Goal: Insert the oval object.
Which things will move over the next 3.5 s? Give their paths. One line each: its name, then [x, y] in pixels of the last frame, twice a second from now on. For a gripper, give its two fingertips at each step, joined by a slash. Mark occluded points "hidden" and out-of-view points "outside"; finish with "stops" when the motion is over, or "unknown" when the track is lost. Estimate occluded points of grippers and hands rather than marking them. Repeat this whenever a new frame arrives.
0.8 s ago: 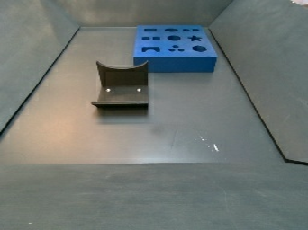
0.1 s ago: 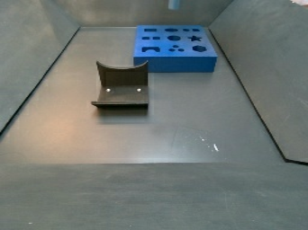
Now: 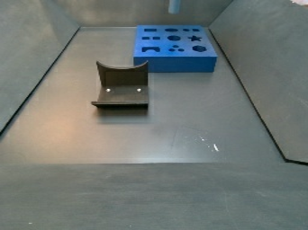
light blue oval peg: [175, 3] [176, 10] [175, 11] [175, 10] [174, 12] [174, 15] [173, 18] [172, 22]
robot gripper: outside [180, 7]/[170, 4] [178, 7]/[171, 4] [175, 6]/[173, 3] [173, 9]/[174, 6] [172, 13]/[175, 10] [171, 18]/[174, 15] [169, 23]/[174, 19]

